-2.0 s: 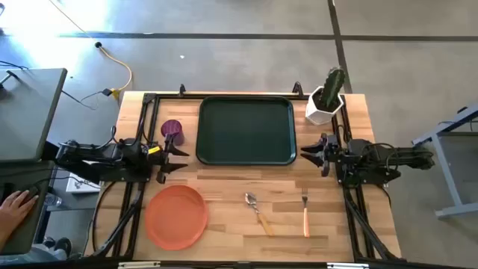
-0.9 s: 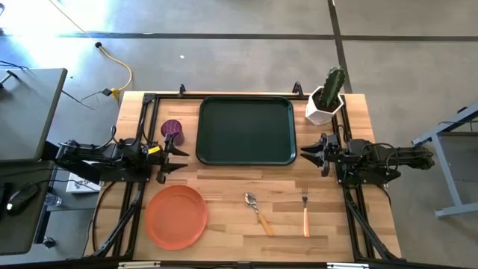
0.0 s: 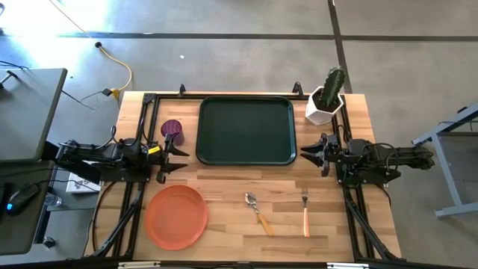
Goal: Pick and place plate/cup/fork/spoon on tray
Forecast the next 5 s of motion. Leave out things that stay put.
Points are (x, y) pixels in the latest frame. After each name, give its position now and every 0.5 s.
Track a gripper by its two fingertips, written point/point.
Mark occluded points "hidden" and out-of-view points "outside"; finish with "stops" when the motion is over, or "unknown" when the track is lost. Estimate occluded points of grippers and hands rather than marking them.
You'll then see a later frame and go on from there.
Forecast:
robot's right gripper: (300, 154)/(300, 149) (300, 154)/(300, 149) (300, 154)/(300, 149) (300, 154)/(300, 149) (301, 153)/(301, 148) (311, 140)/(309, 137) (314, 142)/(310, 141) (296, 162)/(299, 164) (298, 188)/(303, 189) (303, 205)/(309, 205) (304, 209)/(311, 209)

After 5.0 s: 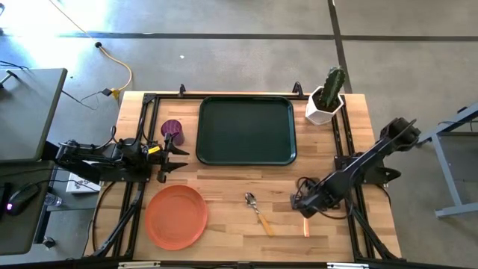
fork with orange handle: (305, 212) (305, 212) (305, 212) (303, 213) (291, 209) (273, 192) (276, 161) (279, 130) (283, 122) (284, 128) (285, 131)
robot's right gripper: (304, 209)/(311, 209) (302, 211)/(308, 211) (304, 212)/(307, 212) (304, 212)/(305, 212) (292, 209)/(293, 209) (272, 190)/(273, 190) (265, 160)/(266, 160) (276, 129)/(277, 129) (282, 119)/(283, 119) (283, 128)/(284, 128) (283, 133)/(284, 133)

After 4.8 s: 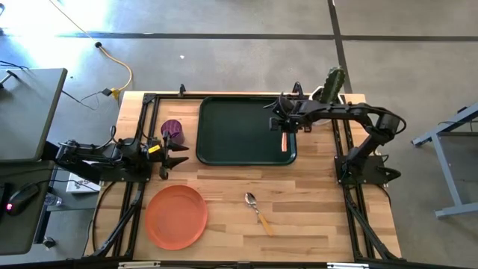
robot's left gripper: (190, 150)/(189, 158) (189, 149)/(189, 157) (189, 149)/(189, 157) (189, 149)/(189, 157) (189, 148)/(189, 156) (184, 138)/(185, 146) (172, 129)/(171, 137) (158, 123)/(156, 132) (176, 120)/(179, 128) (176, 116)/(180, 124) (181, 120)/(186, 126)
robot's right gripper: (283, 131)/(284, 131) (283, 135)/(284, 135) (283, 135)/(285, 135) (282, 133)/(286, 133) (280, 127)/(284, 127) (265, 121)/(270, 121) (255, 119)/(259, 118) (248, 109)/(252, 108) (253, 106)/(257, 105) (261, 108)/(266, 107) (260, 111)/(264, 109)

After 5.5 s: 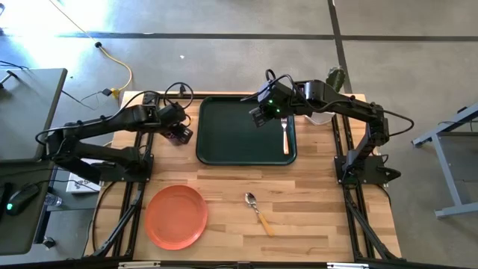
purple cup: (173, 132) (173, 132) (173, 132) (173, 132) (182, 123) (199, 105) (211, 98) (212, 103) (212, 107) stops
robot's left gripper: (177, 125)/(184, 129) (176, 129)/(183, 133) (177, 132)/(183, 137) (181, 135)/(181, 135) (185, 130)/(185, 130) (204, 102)/(204, 102) (209, 101)/(209, 101) (213, 109)/(213, 109) (212, 114)/(212, 114) stops

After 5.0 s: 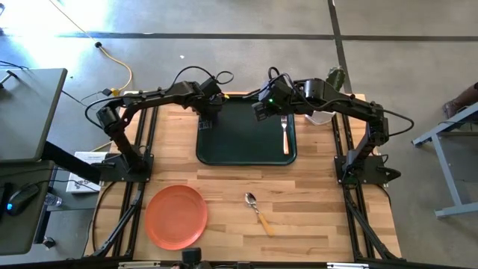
robot's left gripper: (211, 114)/(211, 117) (213, 113)/(213, 115) (215, 113)/(215, 114) (214, 113)/(215, 115) (215, 111)/(216, 115) (211, 105)/(213, 109) (191, 111)/(193, 115) (179, 115)/(182, 119) (174, 130)/(176, 134) (173, 136)/(175, 140) (173, 137)/(175, 141)
robot's right gripper: (266, 106)/(270, 104) (266, 106)/(270, 104) (266, 106)/(270, 104) (266, 106)/(270, 105) (265, 106)/(270, 105) (264, 109)/(269, 108) (261, 123)/(265, 120) (257, 138)/(261, 135) (232, 145)/(236, 143) (209, 166)/(212, 163) (206, 185)/(209, 182)

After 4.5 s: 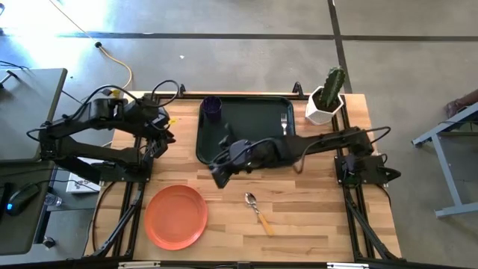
orange plate: (176, 217) (176, 217) (176, 217) (176, 217) (176, 217) (176, 217) (179, 215) (183, 213) (189, 216) (194, 208) (209, 182)
robot's right gripper: (209, 166)/(212, 163) (206, 185)/(209, 182) (207, 194)/(210, 191) (200, 198)/(205, 193) (200, 196)/(205, 191) (200, 198)/(204, 193) (203, 201)/(207, 196) (206, 199)/(210, 196) (209, 199)/(209, 199) (213, 186)/(213, 186) (224, 158)/(224, 158)

